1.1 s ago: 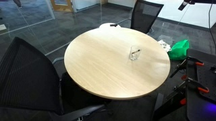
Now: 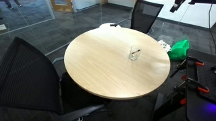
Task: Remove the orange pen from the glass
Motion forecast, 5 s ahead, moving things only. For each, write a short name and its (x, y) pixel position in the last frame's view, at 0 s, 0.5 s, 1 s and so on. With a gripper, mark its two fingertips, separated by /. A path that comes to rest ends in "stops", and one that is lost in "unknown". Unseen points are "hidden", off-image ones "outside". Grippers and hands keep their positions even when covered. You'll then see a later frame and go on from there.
gripper: (174, 9)/(171, 11) (164, 21)/(159, 23) (163, 25)/(157, 27) (161, 27)/(155, 29) (155, 34)/(147, 35) (148, 39)/(142, 41) (143, 43)/(138, 45) (140, 46)/(137, 47) (139, 48)/(137, 49) (140, 50)/(137, 50) (140, 51)/(138, 51)

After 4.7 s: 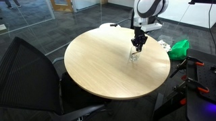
orange and black pen: (136, 53) (136, 52) (138, 44) (139, 36) (139, 27) (136, 19) (134, 21) (133, 27) (132, 33) (132, 39) (131, 42)
gripper: (140, 50)/(138, 51) (140, 51)/(138, 51) (140, 50)/(139, 50) (145, 41)/(143, 41) (144, 25)/(142, 25) (138, 18)/(136, 18) (136, 20)/(134, 20) (133, 26)/(131, 25) (132, 34)/(131, 33) (131, 38)/(130, 37) (132, 38)/(129, 35)

